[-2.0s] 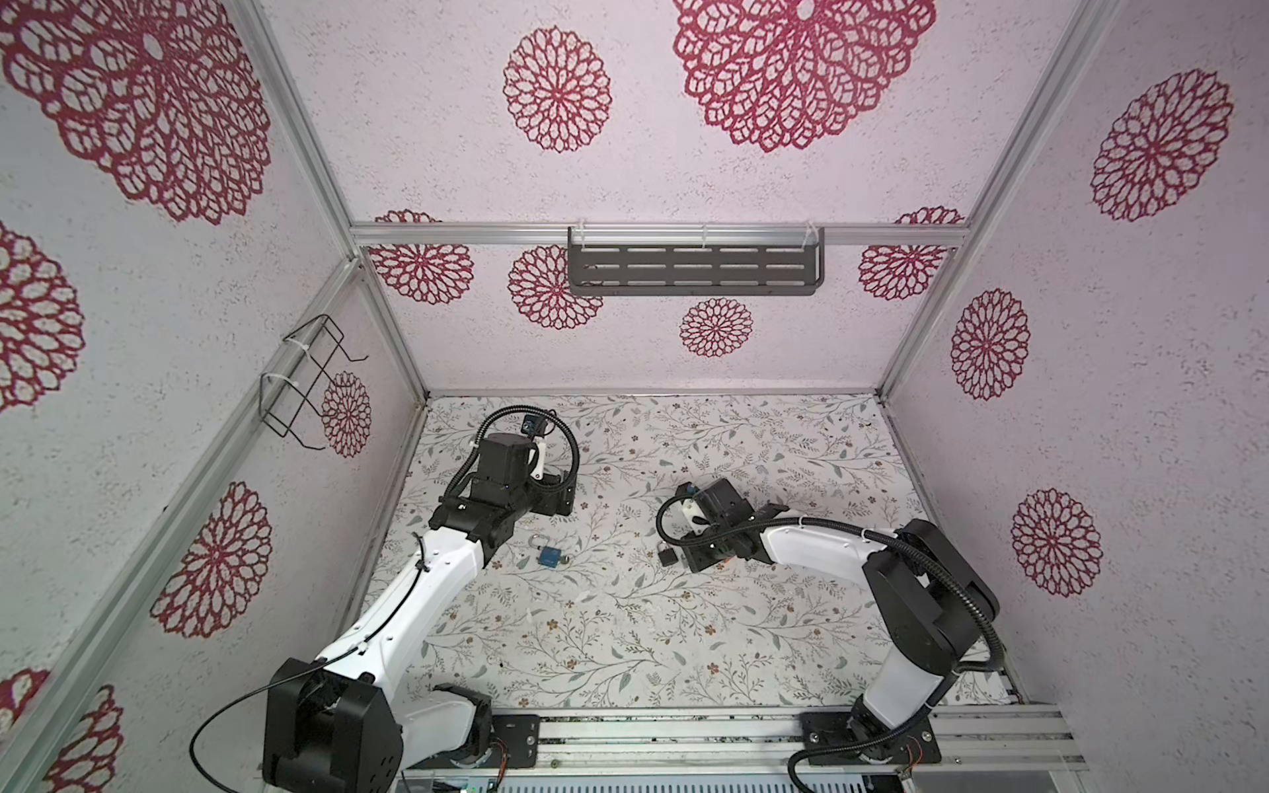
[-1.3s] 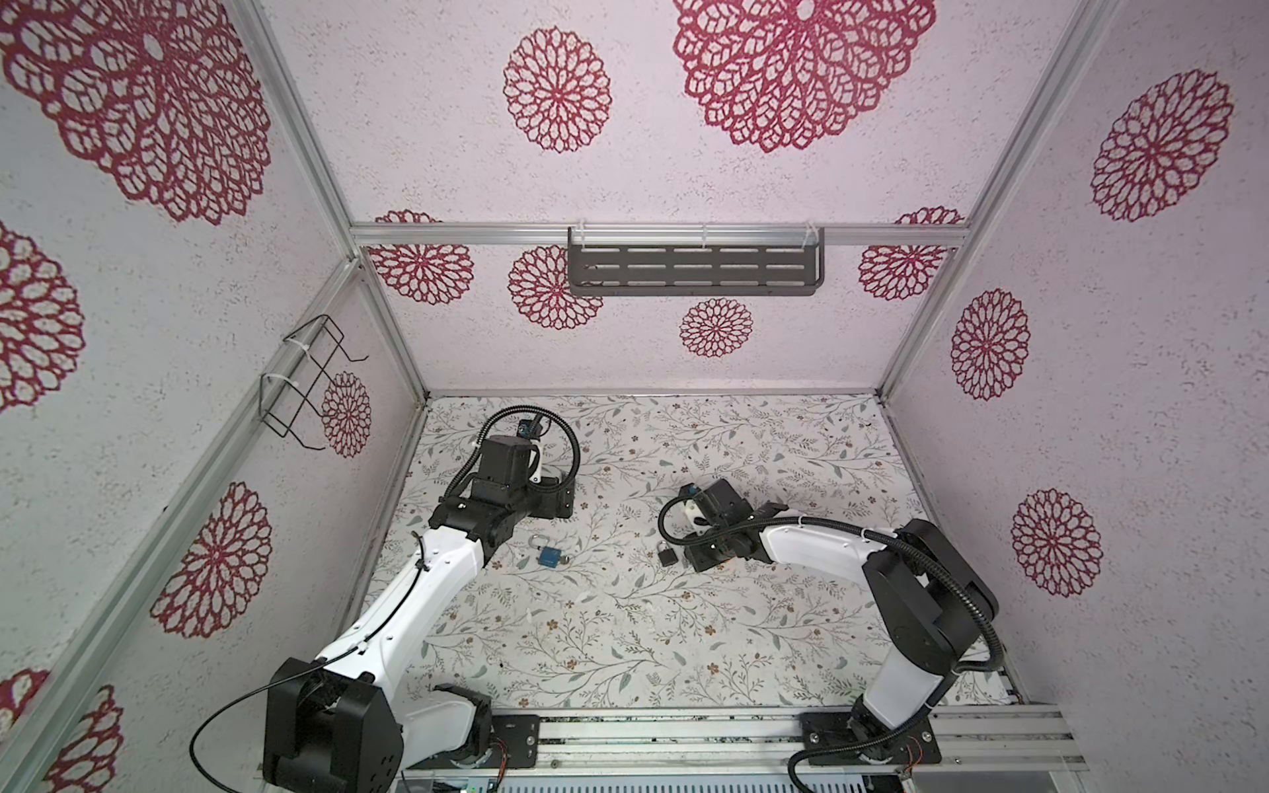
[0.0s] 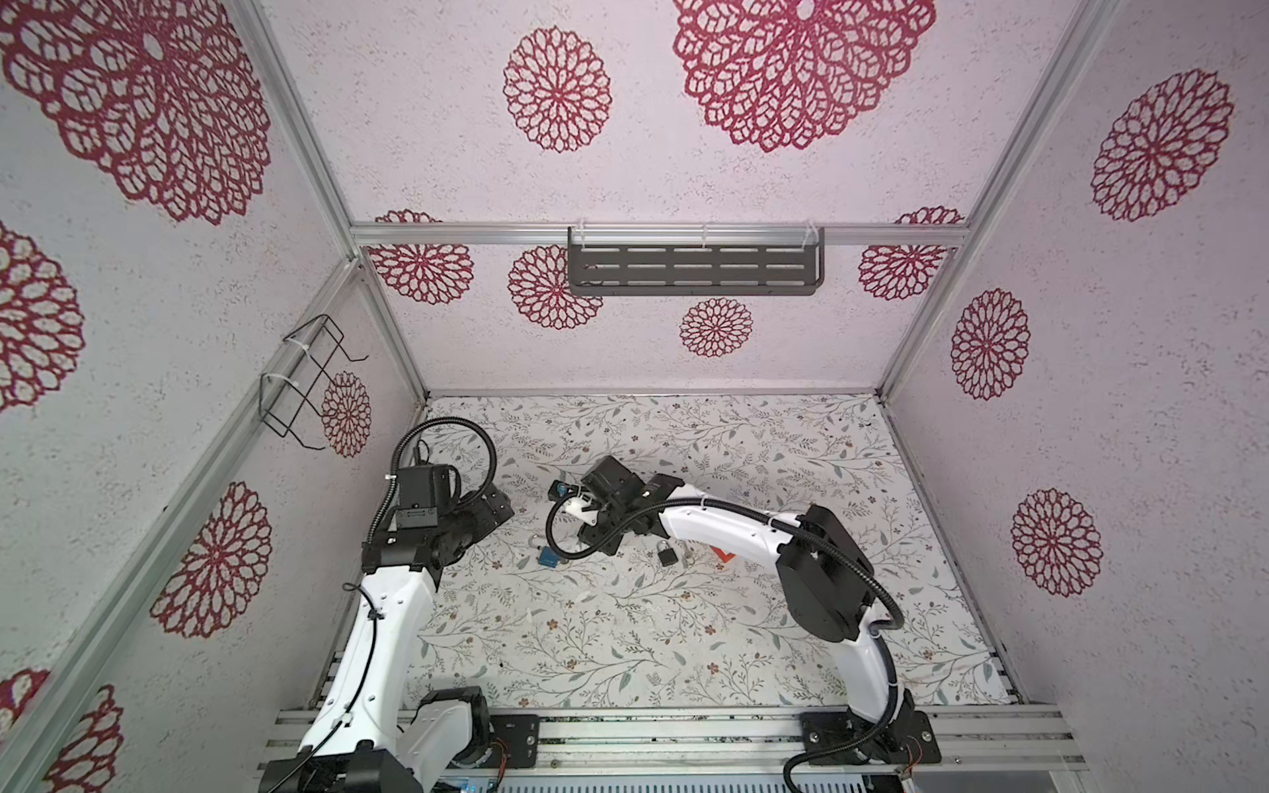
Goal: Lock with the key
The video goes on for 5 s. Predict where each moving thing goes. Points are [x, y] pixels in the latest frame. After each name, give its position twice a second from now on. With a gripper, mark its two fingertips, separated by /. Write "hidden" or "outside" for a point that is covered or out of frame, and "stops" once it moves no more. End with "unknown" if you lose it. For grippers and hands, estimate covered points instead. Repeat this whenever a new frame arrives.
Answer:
blue padlock with key: [549, 557] [549, 557] hidden hidden hidden hidden hidden hidden [619, 543] [656, 539] [673, 540]
robot's left gripper: [465, 532]/[506, 500] [459, 541]/[494, 504] [462, 540]/[497, 504] [465, 539]/[500, 504] [467, 537]/[501, 503] [468, 539]/[502, 505] [464, 536]/[499, 502] [461, 532]/[496, 498] [491, 510]/[534, 494] [553, 487]/[592, 524] [593, 493]/[609, 547]
robot's right gripper: [583, 539]/[591, 521] [554, 564]/[561, 542] [549, 566]/[556, 544] [549, 567]/[557, 545] [548, 565]/[555, 546] [548, 564]/[555, 547] [548, 563]/[554, 547] [562, 567]/[567, 550] [617, 550]/[623, 533] [661, 547]/[666, 528] [677, 551]/[679, 532]

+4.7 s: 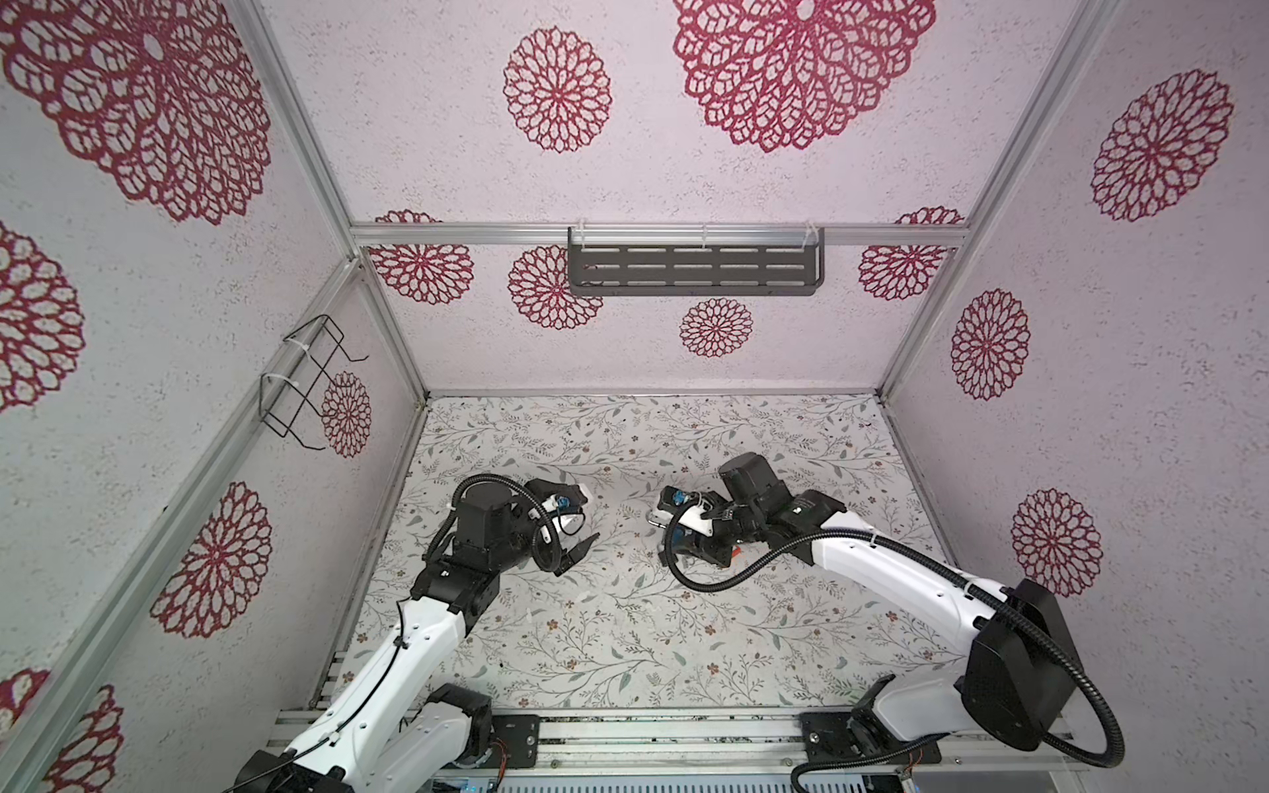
robot's left gripper: [566, 488]/[596, 535] [615, 500]/[621, 551] [636, 502]/[636, 534] [647, 513]/[646, 536] [651, 522]/[649, 537] [653, 532]/[652, 540] [652, 533]/[651, 544] [646, 529]/[646, 547] [648, 536]/[648, 541] stops

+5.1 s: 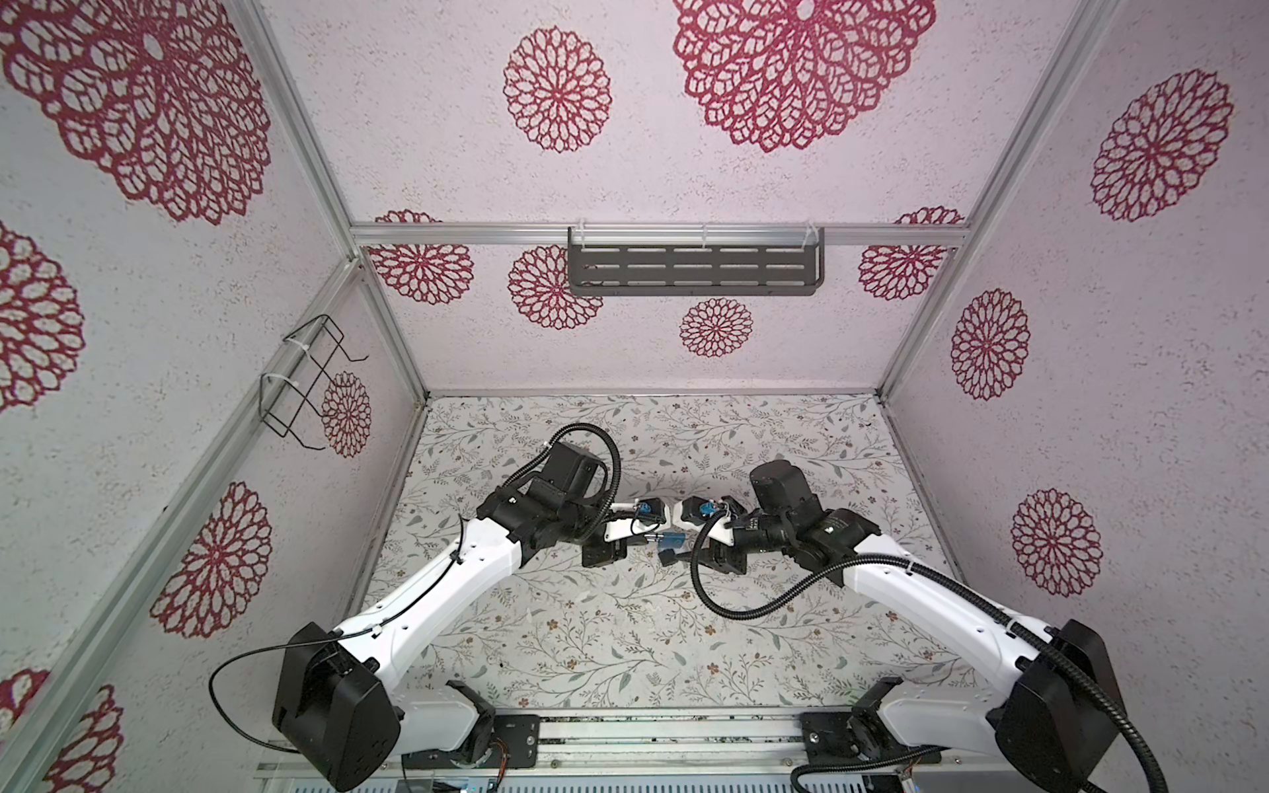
robot's left gripper: [645, 538]/[645, 542] [645, 546]/[646, 550] [647, 545]/[647, 549] [648, 545]/[648, 549] [648, 544]/[648, 549] [643, 522]/[646, 552] [603, 482]/[635, 529] [608, 496]/[639, 543] [625, 513]/[639, 537] [639, 522]/[645, 534] [643, 527]/[646, 533]
robot's right gripper: [679, 556]/[682, 525] [676, 550]/[679, 530] [673, 553]/[674, 538] [673, 554]/[673, 546] [673, 555]/[673, 546] [673, 558]/[673, 549] [670, 554]/[670, 546] stops

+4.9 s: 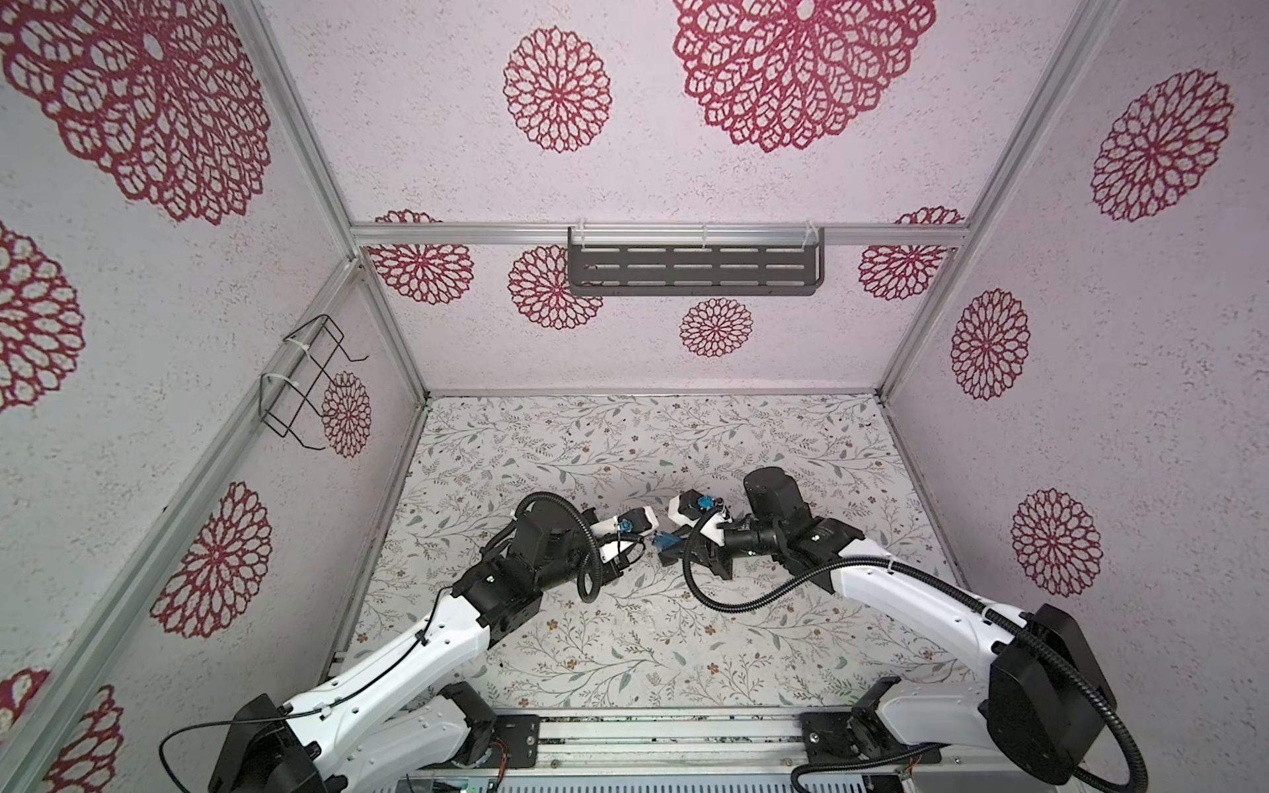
blue padlock with key: [666, 541] [666, 541] [667, 542] [669, 543] [673, 541] [673, 540] [671, 536] [668, 529] [670, 523] [670, 518] [672, 505]
robot's left gripper: [642, 526]/[646, 533] [645, 528]/[648, 534] [647, 530]/[649, 536] [650, 531]/[652, 537] [654, 531]/[656, 536] [656, 530]/[658, 535] [656, 530]/[658, 535] [653, 517]/[655, 522] [656, 512]/[658, 517] [660, 508]/[662, 513] [665, 499]/[667, 504]
robot's right gripper: [663, 551]/[664, 543] [664, 550]/[665, 542] [666, 551]/[667, 543] [667, 551]/[668, 543] [670, 550]/[671, 542] [671, 549]/[672, 541] [668, 549]/[669, 542] [662, 537]/[663, 529] [664, 531]/[665, 524] [665, 527]/[667, 521] [666, 515]/[668, 509]

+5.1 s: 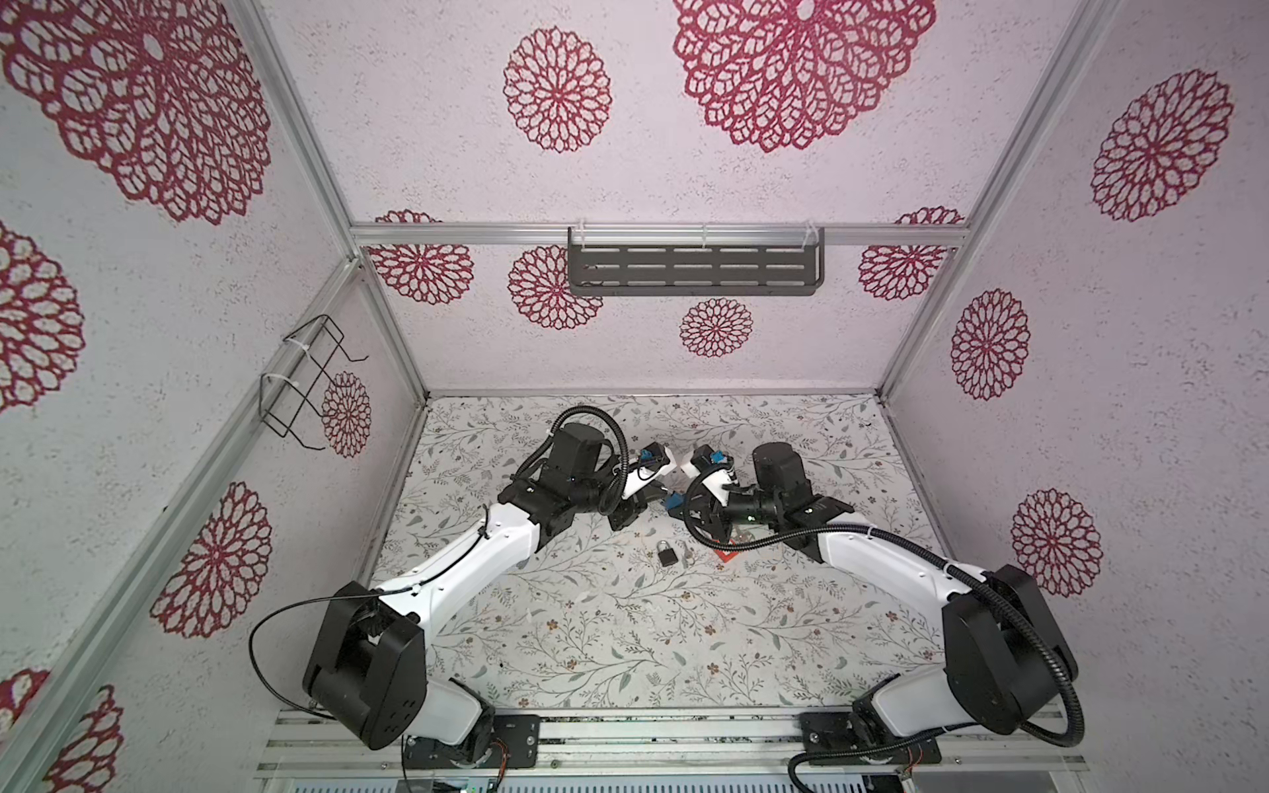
blue padlock with key: [672, 502] [670, 511] [670, 530] [669, 538] [667, 542] [668, 548] stops
robot's left gripper: [665, 494]/[667, 498] [659, 503]/[660, 507] [658, 518]/[659, 523] [655, 533]/[656, 537] [651, 535]/[653, 540] [652, 539]/[653, 543] stops
robot's right gripper: [666, 509]/[668, 503] [665, 520]/[667, 513] [667, 525]/[669, 508] [683, 545]/[688, 513] [695, 553]/[698, 537] [690, 553]/[692, 544] [687, 555]/[688, 546] [688, 560]/[689, 551] stops

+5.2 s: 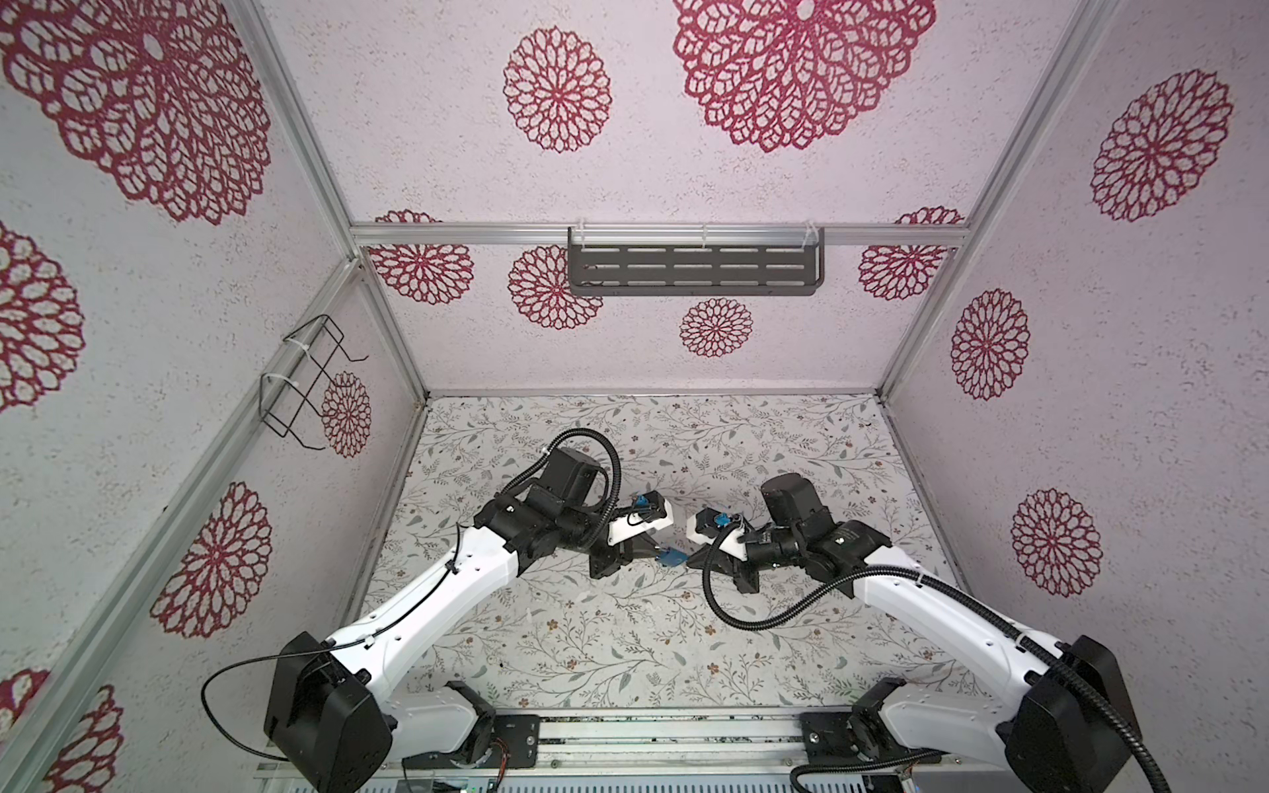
blue padlock with key: [670, 557] [662, 557] [653, 557] [644, 557] [633, 564] [622, 571] stops
robot's left gripper: [655, 547]/[656, 552] [654, 548]/[654, 552] [647, 549]/[647, 553] [632, 548]/[633, 553] [602, 563]/[603, 567] [602, 562]/[603, 565] [611, 572]/[611, 575] [615, 567]/[616, 571] [614, 556]/[616, 565] [597, 518]/[605, 538] [554, 499]/[576, 523]
robot's right gripper: [690, 564]/[690, 563] [690, 563]/[690, 562] [699, 571]/[699, 570] [707, 571]/[707, 570] [699, 559]/[699, 559] [689, 569]/[690, 568] [690, 572]/[690, 571] [691, 578]/[692, 577] [690, 582]/[690, 582] [678, 581]/[679, 580] [650, 578]/[651, 577]

